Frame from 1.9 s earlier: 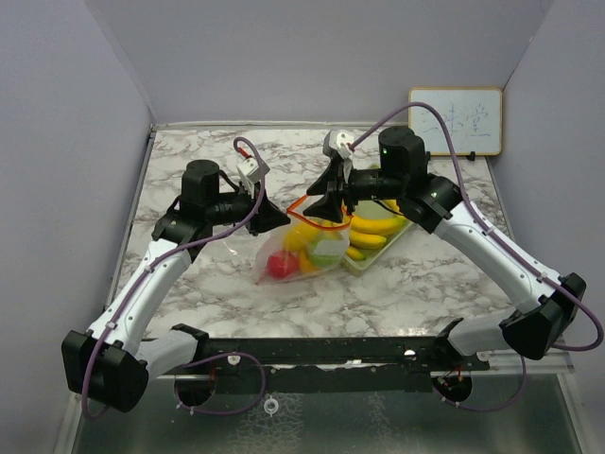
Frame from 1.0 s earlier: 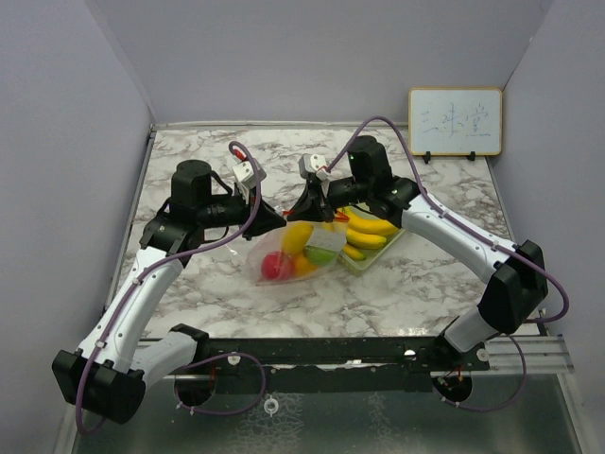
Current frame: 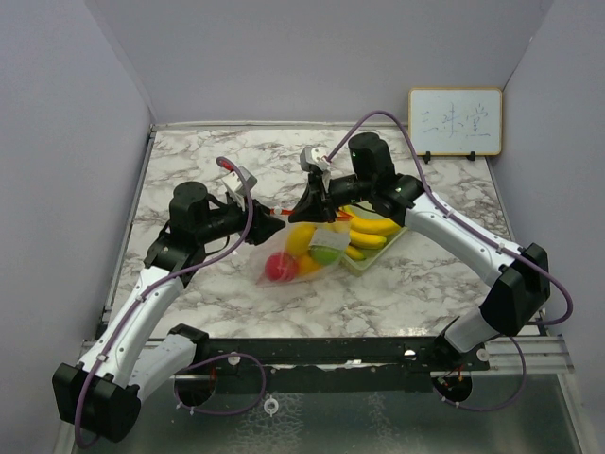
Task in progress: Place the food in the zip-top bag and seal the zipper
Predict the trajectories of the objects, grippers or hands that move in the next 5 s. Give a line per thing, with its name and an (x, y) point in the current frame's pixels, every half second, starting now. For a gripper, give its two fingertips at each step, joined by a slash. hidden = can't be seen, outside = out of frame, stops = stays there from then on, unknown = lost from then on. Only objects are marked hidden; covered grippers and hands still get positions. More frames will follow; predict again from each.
clear zip-top bag with colorful fruit: (302, 249) (300, 249) (301, 247) (302, 246) (300, 246) (296, 243) (282, 234) (273, 208) (261, 200) (242, 193) (222, 187)
robot's left gripper: (276, 212)/(286, 222) (289, 216)/(289, 216) (288, 216)/(288, 216) (288, 216)/(288, 216) (285, 217)/(285, 217) (282, 215)/(282, 215) (276, 197)/(276, 197) (263, 164)/(263, 164) (245, 141)/(245, 141) (207, 142)/(211, 141) (214, 154)/(241, 158)
robot's right gripper: (288, 220)/(288, 218) (289, 218)/(289, 216) (285, 209)/(284, 194) (282, 208)/(281, 198) (283, 203)/(283, 200) (295, 207)/(295, 204) (295, 207)/(295, 204) (321, 210)/(322, 207) (333, 204)/(340, 197) (312, 205)/(328, 189) (287, 195)/(304, 182)

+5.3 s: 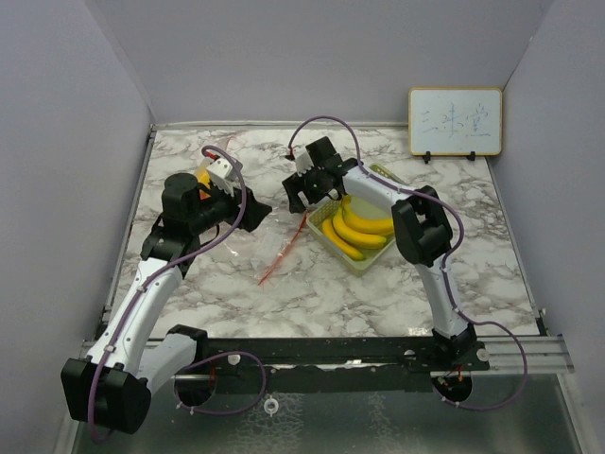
empty clear bag with orange zipper: (259, 240) (254, 248) (249, 249) (249, 249) (251, 254) (255, 258) (263, 263) (278, 240) (290, 215) (302, 191) (304, 194)
robot's left gripper: (253, 195)/(271, 207) (259, 219)/(276, 231) (267, 236)/(286, 248) (262, 226)/(285, 238) (270, 235)/(289, 248) (273, 258)/(289, 269) (290, 259)/(291, 259) (303, 205)/(303, 206) (304, 178)/(304, 178) (310, 165)/(310, 165) (321, 169)/(321, 169)
robot's right gripper: (290, 211)/(307, 198) (287, 219)/(288, 218) (277, 201)/(278, 200) (273, 192)/(274, 192) (283, 190)/(287, 189) (309, 183)/(316, 183) (328, 185)/(332, 185) (336, 199)/(339, 198) (324, 200)/(327, 199) (309, 204)/(310, 202) (304, 201)/(304, 201)

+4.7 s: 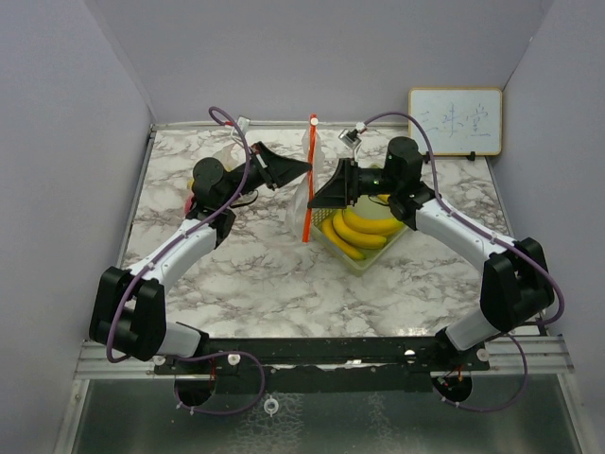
clear zip-top bag with colorful fruit: (211, 183) (211, 182) (213, 180) (219, 184) (225, 188) (231, 191) (239, 193) (241, 193) stops
empty clear bag with orange zipper: (303, 187) (306, 193) (315, 191) (319, 185) (324, 179) (325, 174) (307, 164) (293, 166) (298, 176) (302, 186) (307, 195)
robot's left gripper: (311, 164)/(311, 164) (319, 170)/(321, 169) (291, 179)/(307, 189) (313, 204)/(334, 220) (310, 196)/(330, 205) (311, 196)/(311, 196) (298, 198)/(298, 198) (322, 192)/(322, 192) (332, 202)/(332, 202) (320, 208)/(320, 208) (319, 219)/(319, 220)
robot's right gripper: (308, 204)/(309, 202) (304, 201)/(304, 201) (311, 195)/(312, 195) (309, 179)/(310, 179) (309, 180)/(310, 180) (312, 181)/(315, 181) (326, 176)/(338, 164) (320, 196)/(326, 187) (317, 185)/(318, 182) (326, 177)/(327, 177) (325, 187)/(329, 182)

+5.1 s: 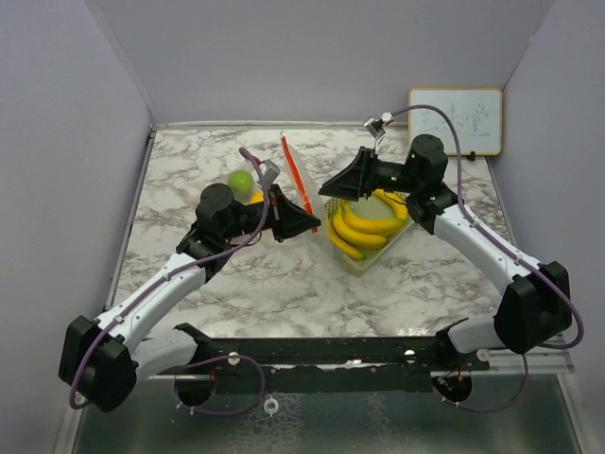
empty clear bag with orange zipper: (307, 197) (323, 199) (320, 202) (325, 199) (332, 193) (324, 187) (312, 193) (303, 196) (316, 194) (333, 192) (335, 199)
robot's left gripper: (321, 221)/(321, 221) (328, 226)/(328, 227) (329, 227)/(329, 227) (319, 213)/(324, 221) (321, 210)/(321, 210) (312, 207)/(312, 207) (315, 210)/(315, 210) (318, 209)/(318, 209) (319, 206)/(319, 206) (312, 199)/(312, 199) (309, 187)/(313, 192)
robot's right gripper: (321, 190)/(323, 186) (318, 197)/(318, 195) (316, 202)/(316, 201) (319, 206)/(319, 206) (321, 206)/(322, 206) (328, 203)/(329, 203) (317, 190)/(327, 187) (313, 187)/(314, 187) (315, 190)/(314, 190) (323, 189)/(324, 189) (328, 203)/(329, 202)

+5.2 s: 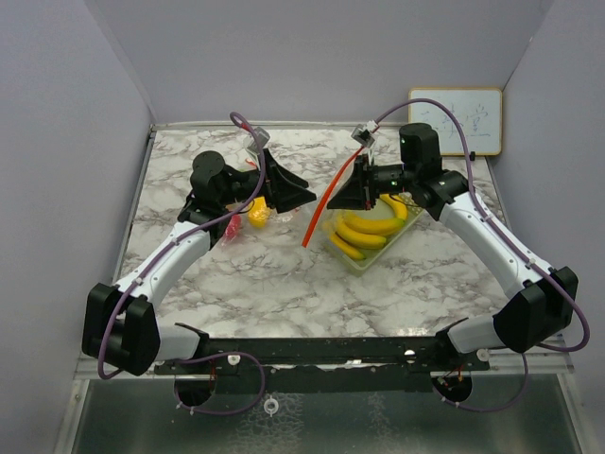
empty clear bag with orange zipper: (336, 203) (336, 208) (339, 211) (340, 211) (348, 218) (341, 205) (336, 197) (336, 194) (334, 189) (331, 184) (329, 186)
robot's left gripper: (309, 183)/(316, 194) (320, 183)/(324, 192) (323, 188)/(323, 188) (322, 186)/(324, 189) (326, 183)/(326, 185) (325, 188)/(325, 188) (326, 186)/(327, 186) (327, 192)/(337, 198) (332, 191)/(332, 192) stops
robot's right gripper: (327, 205)/(328, 204) (326, 204)/(326, 204) (327, 204)/(327, 203) (328, 205)/(328, 205) (326, 195)/(326, 194) (328, 193)/(328, 192) (336, 191)/(336, 190) (334, 188)/(335, 187) (335, 186)/(336, 186) (326, 184)/(341, 173) (324, 181)/(325, 181)

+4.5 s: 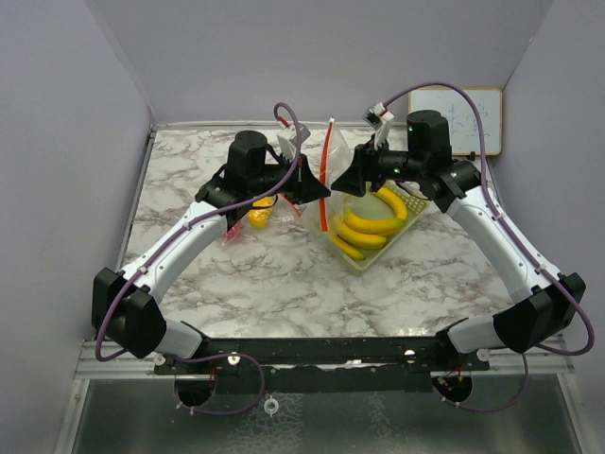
empty clear bag with orange zipper: (331, 184) (329, 186) (325, 187) (321, 183) (320, 179) (321, 181) (322, 183) (326, 183) (330, 182) (323, 179) (299, 167)
robot's left gripper: (331, 192)/(331, 192) (329, 191)/(329, 191) (317, 194)/(317, 194) (307, 192)/(307, 192) (309, 187)/(309, 187) (312, 187)/(312, 187) (312, 188)/(313, 188) (305, 186)/(310, 189) (305, 148)/(326, 159) (311, 166)/(322, 170) (269, 155)/(269, 155)
robot's right gripper: (332, 185)/(343, 177) (323, 181)/(324, 180) (332, 186)/(333, 186) (345, 192)/(346, 191) (328, 155)/(346, 148) (316, 146)/(333, 143) (307, 151)/(322, 148) (327, 155)/(329, 155) (327, 154)/(329, 153) (327, 152)/(328, 151) (332, 156)/(334, 156)

